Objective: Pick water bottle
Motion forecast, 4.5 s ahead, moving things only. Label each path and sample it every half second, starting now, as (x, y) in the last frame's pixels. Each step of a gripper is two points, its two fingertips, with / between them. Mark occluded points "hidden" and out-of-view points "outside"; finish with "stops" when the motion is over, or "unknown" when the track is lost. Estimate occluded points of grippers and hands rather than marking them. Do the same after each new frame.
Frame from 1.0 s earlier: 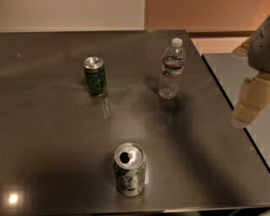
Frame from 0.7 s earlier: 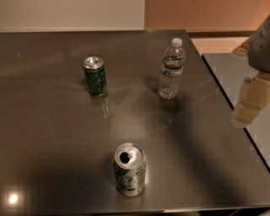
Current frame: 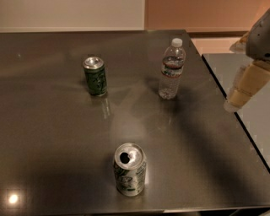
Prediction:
clear plastic water bottle: (172, 70) (172, 70) (172, 70) (172, 70) (172, 70) (172, 70) (172, 70) (172, 70) (173, 70) (175, 64)
robot gripper: (229, 108)/(232, 49) (216, 95)/(225, 43) (201, 88)/(215, 41) (189, 84)/(206, 41) (180, 80)/(197, 40) (172, 76)/(188, 39) (168, 71)/(183, 40) (168, 67)/(179, 43) (167, 62)/(175, 46) (170, 54)/(178, 38)

